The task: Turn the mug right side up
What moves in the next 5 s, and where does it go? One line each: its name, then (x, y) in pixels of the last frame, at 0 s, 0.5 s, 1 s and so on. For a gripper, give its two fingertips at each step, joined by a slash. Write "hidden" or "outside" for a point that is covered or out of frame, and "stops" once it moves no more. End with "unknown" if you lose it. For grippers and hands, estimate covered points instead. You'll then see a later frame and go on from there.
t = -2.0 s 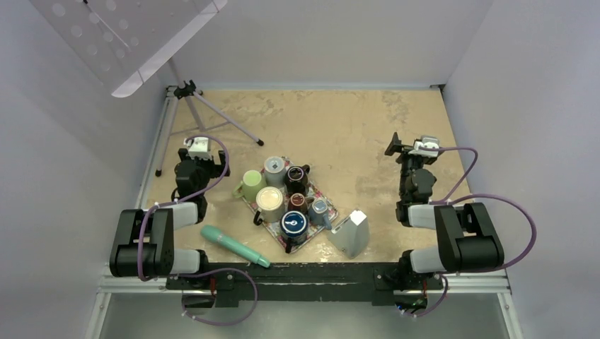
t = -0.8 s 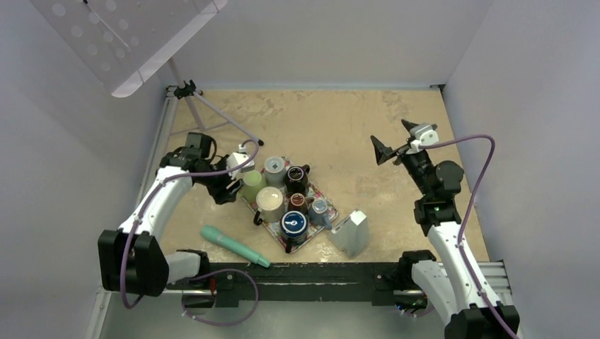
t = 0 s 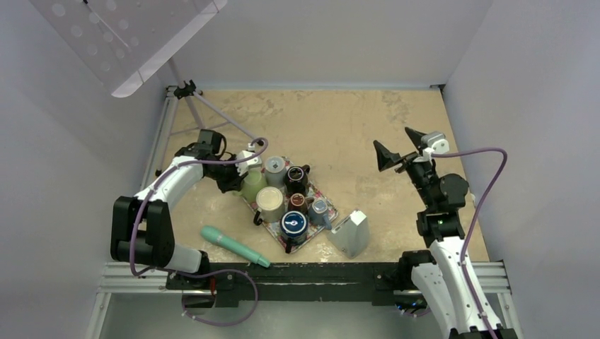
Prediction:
green mug: (253, 185) (249, 140) (258, 129) (267, 119) (276, 109) (313, 112) (373, 115) (401, 123) stops
robot's left gripper: (240, 186)/(241, 188) (235, 147)/(237, 148) (259, 116)/(261, 116) (266, 124)/(268, 124) (265, 122)/(267, 121) (277, 126)/(278, 125) (253, 122)/(273, 131) (243, 162)/(255, 173) (245, 198)/(255, 215) (252, 203)/(260, 218) (258, 205)/(259, 207)
robot's right gripper: (375, 140)/(405, 127) (346, 131)/(371, 118) (298, 130)/(306, 122) (282, 117)/(287, 113) (290, 124)/(299, 123) (288, 114)/(288, 114) (384, 88)/(386, 89) (390, 134)/(392, 134) (382, 123)/(396, 123) (396, 109)/(413, 110) (395, 116)/(412, 118)

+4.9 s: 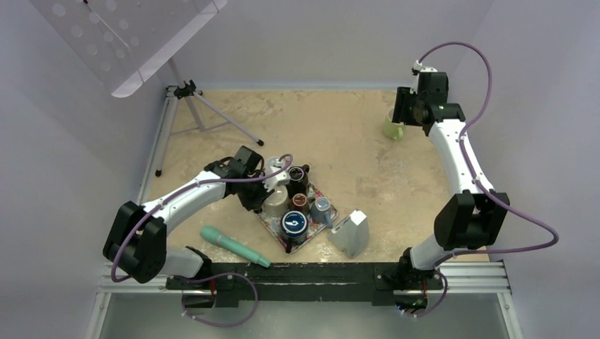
cream mug with black handle: (275, 200) (266, 187) (290, 140) (306, 128) (330, 101) (353, 104) (353, 124) stops
robot's left gripper: (259, 204)/(260, 207) (249, 195)/(250, 197) (275, 154)/(277, 156) (292, 143)/(294, 144) (275, 139)/(293, 150) (252, 146)/(271, 165) (255, 162)/(270, 180) (269, 153)/(280, 172) (306, 144)/(318, 159) (303, 159)/(310, 169) (306, 172)/(307, 173)
robot's right gripper: (396, 117)/(413, 118) (349, 116)/(377, 112) (320, 142)/(334, 134) (314, 140)/(317, 133) (322, 96)/(323, 96) (341, 106)/(343, 106) (342, 131)/(344, 130) (336, 123)/(349, 119) (364, 100)/(382, 98) (365, 123)/(382, 122) (365, 123)/(382, 121)

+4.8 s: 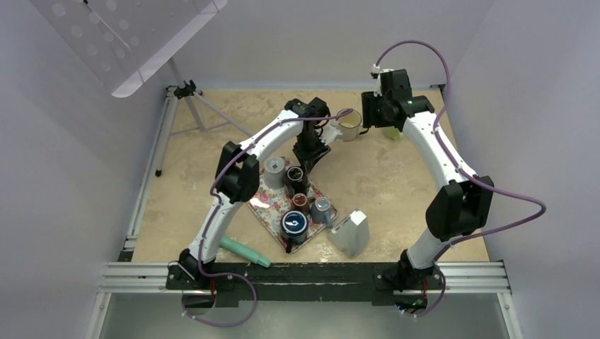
black mug: (296, 179) (298, 165) (301, 152) (304, 144) (311, 143) (352, 151) (426, 179) (462, 198) stops
light grey footed mug: (275, 171) (270, 176) (264, 180) (262, 183) stops
robot's left gripper: (304, 167)/(309, 173) (304, 172)/(305, 174) (310, 134)/(312, 136) (320, 123)/(322, 124) (321, 119)/(323, 120) (307, 110)/(322, 121) (280, 118)/(296, 136) (271, 138)/(283, 158) (277, 152)/(285, 171) (268, 169)/(274, 181) (269, 172)/(272, 179)
robot's right gripper: (365, 123)/(382, 121) (365, 123)/(382, 121) (346, 132)/(366, 129) (319, 144)/(330, 143) (316, 146)/(316, 146) (343, 139)/(344, 139) (426, 169)/(427, 170) (454, 187)/(454, 187) (450, 169)/(469, 182) (431, 150)/(453, 160) (424, 146)/(446, 154)

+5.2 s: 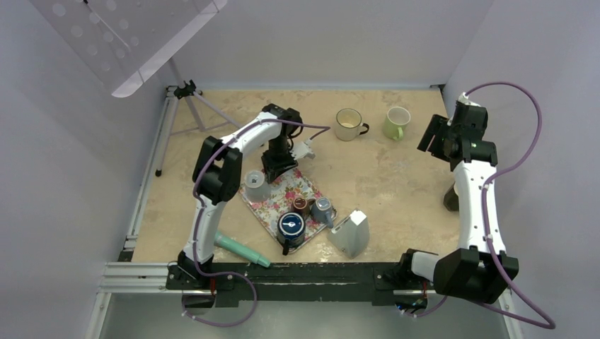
light grey footed mug: (257, 185) (271, 167) (299, 139) (311, 133) (307, 140) (295, 155) (288, 160) (285, 154) (267, 150) (219, 163) (192, 184)
robot's left gripper: (268, 177)/(271, 183) (279, 171)/(280, 172) (309, 117)/(310, 118) (322, 119)/(323, 119) (313, 111)/(323, 116) (298, 107)/(310, 120) (281, 151)/(288, 167) (283, 150)/(285, 154) (259, 150)/(259, 150) (210, 156)/(210, 156) (179, 179)/(179, 179)
robot's right gripper: (424, 145)/(446, 154) (409, 141)/(433, 148) (332, 146)/(346, 143) (316, 142)/(325, 139) (322, 137)/(323, 136) (300, 169)/(300, 168) (286, 172)/(286, 171) (284, 168)/(284, 165) (280, 172)/(290, 142) (275, 167)/(289, 136) (274, 162)/(287, 131)

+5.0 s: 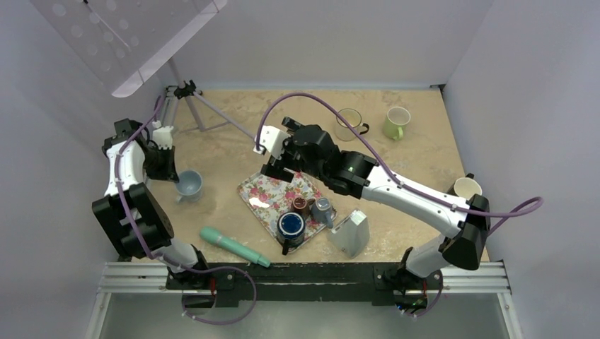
robot's left gripper: (178, 180)/(178, 180) (173, 173)/(188, 175) (246, 157)/(252, 171) (335, 210)/(322, 227) (338, 210)/(328, 221) (340, 207)/(331, 216) (323, 193)/(314, 205) (329, 202)/(316, 215) (326, 190)/(315, 208) (307, 182)/(324, 201) (302, 192)/(323, 207)
robot's right gripper: (274, 162)/(288, 131) (282, 178)/(295, 150) (329, 144)/(355, 133) (357, 138)/(384, 134) (361, 143)/(389, 139) (362, 143)/(390, 139) (362, 144)/(390, 139) (361, 145)/(388, 141) (361, 150)/(388, 145) stops

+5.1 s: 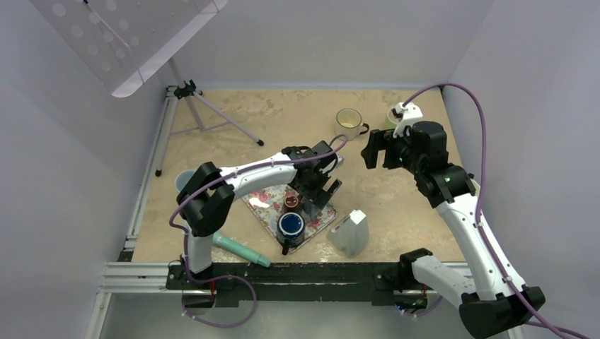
small blue-grey mug: (314, 204) (314, 204) (317, 194) (325, 169) (334, 157) (341, 156) (340, 153) (333, 159) (323, 169) (319, 180) (307, 184)
small brown mug: (292, 204) (262, 198) hidden (263, 184) stops
robot's left gripper: (302, 193)/(322, 207) (307, 194)/(321, 204) (310, 184)/(323, 193) (315, 156)/(327, 162) (327, 149)/(337, 154) (336, 147)/(343, 151) (339, 148)/(344, 152) (323, 147)/(333, 155) (315, 167)/(323, 174) (304, 174)/(313, 185) (294, 164)/(304, 176)
robot's right gripper: (363, 152)/(390, 147) (362, 152)/(390, 148) (359, 153)/(386, 148) (341, 167)/(361, 165) (341, 166)/(352, 162) (343, 159)/(345, 156) (344, 156)/(344, 155) (330, 159)/(331, 159) (323, 176)/(324, 175) (320, 185)/(322, 184) (307, 182)/(308, 181)

